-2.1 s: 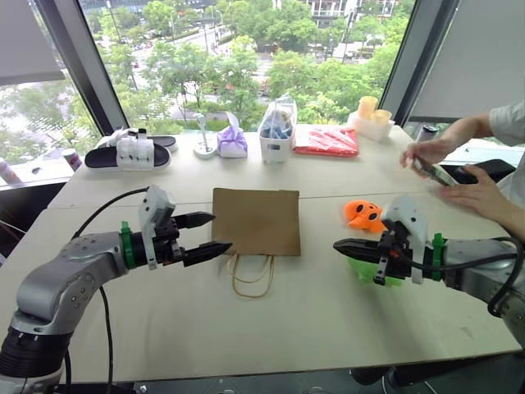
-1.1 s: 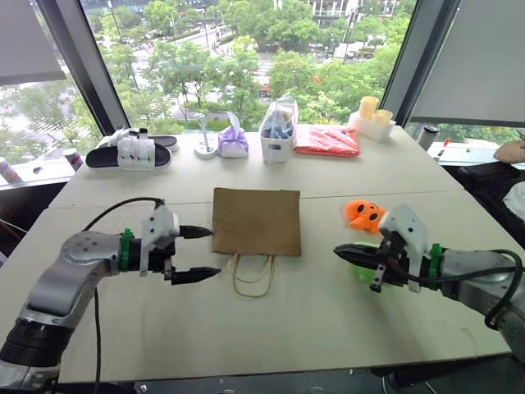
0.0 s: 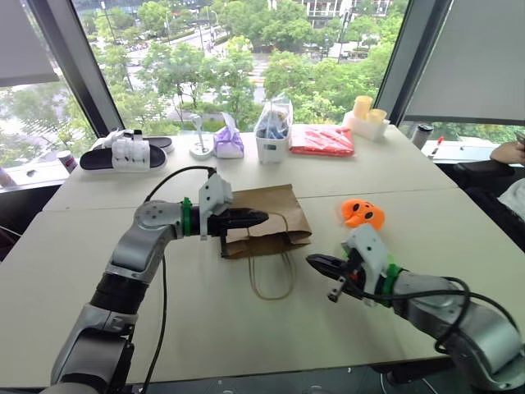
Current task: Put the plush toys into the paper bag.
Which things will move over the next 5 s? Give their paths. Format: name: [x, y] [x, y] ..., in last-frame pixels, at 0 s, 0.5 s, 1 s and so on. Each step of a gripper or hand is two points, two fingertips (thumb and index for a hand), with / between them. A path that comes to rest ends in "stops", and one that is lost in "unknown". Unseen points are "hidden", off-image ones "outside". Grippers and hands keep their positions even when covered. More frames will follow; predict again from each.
green plush toy: [369, 261] [369, 261] [369, 261] [369, 261] [369, 259] [370, 251] [314, 240] [270, 237] [258, 239] stops
smartphone: [522, 138] [517, 142] [515, 142] [516, 141] [515, 142] [515, 143] stops
left gripper: [268, 215]/[268, 218] [276, 198]/[276, 200] [266, 154]/[266, 156] [268, 171]/[269, 174] [272, 178]/[272, 180] [272, 177]/[272, 179] [274, 172]/[275, 175] [278, 171]/[279, 173] [278, 172]/[278, 175] [268, 172]/[269, 175] [268, 171]/[269, 173]
right gripper: [307, 258]/[306, 260] [264, 237]/[262, 239] [261, 235]/[260, 238] [288, 239]/[286, 241] [350, 250]/[343, 256] [369, 246]/[356, 257] [311, 241]/[305, 247] [267, 233]/[260, 244] [269, 219]/[257, 237] [340, 190]/[319, 209] [362, 203]/[348, 213]
hand on the left: [521, 145]/[523, 151] [514, 146]/[522, 154] [511, 146]/[521, 154] [512, 146]/[522, 154] [511, 147]/[521, 154] [513, 148]/[522, 156] [513, 148]/[522, 156] [513, 148]/[522, 156] [513, 149]/[522, 157] [511, 148]/[520, 156] [507, 148]/[518, 155]

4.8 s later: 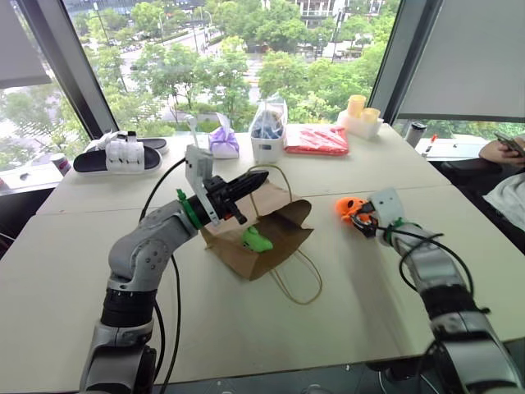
brown paper bag: [257, 231] [258, 229] [258, 228] [258, 229] [256, 228] [254, 227] [254, 227] [272, 235] [277, 248] [281, 250] [288, 250]
green plush toy: [258, 239] [258, 238] [258, 237] [256, 233] [254, 232] [253, 231] [253, 230] hidden hidden [272, 262] [276, 263]
orange plush toy: [356, 212] [350, 212] [311, 231] [279, 222] [266, 221] [263, 221] [263, 220] hidden hidden [285, 250] [290, 250]
left gripper: [268, 172]/[269, 174] [268, 169]/[269, 172] [272, 165]/[272, 167] [276, 169]/[276, 171] [273, 169]/[274, 171] [270, 167]/[271, 170] [268, 166]/[269, 169] [258, 156]/[259, 159] [262, 166]/[262, 168] [258, 186]/[276, 201] [212, 203]/[230, 221]
right gripper: [367, 203]/[347, 216] [349, 207]/[343, 215] [314, 226]/[311, 234] [275, 214]/[273, 222] [280, 208]/[268, 225] [302, 223]/[292, 234] [310, 246]/[307, 250] [320, 203]/[319, 205] [330, 200]/[330, 203] [337, 199]/[326, 218] [395, 165]/[372, 185]

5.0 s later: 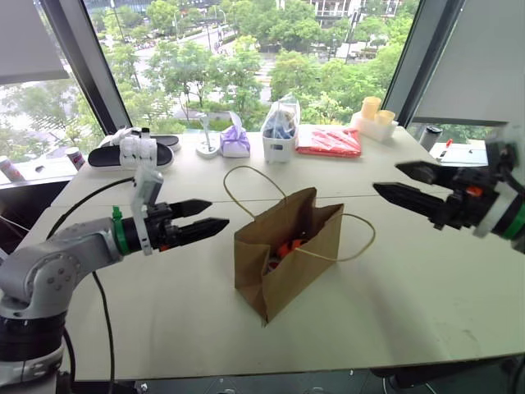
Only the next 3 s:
brown paper bag: [288, 250] [286, 250] [286, 251] [288, 252] [293, 244] [297, 216] [300, 226]
left gripper: [212, 203]/[230, 221] [228, 233]/[243, 262] [244, 250]/[256, 279] [261, 254]/[268, 267] [269, 247]/[273, 249] [265, 216]/[268, 219] [269, 231]/[272, 234]
right gripper: [395, 165]/[372, 185] [336, 225]/[329, 232] [300, 250]/[299, 252] [302, 250]/[301, 253] [321, 247]/[320, 250] [376, 238]/[375, 241] [377, 240]/[377, 242]

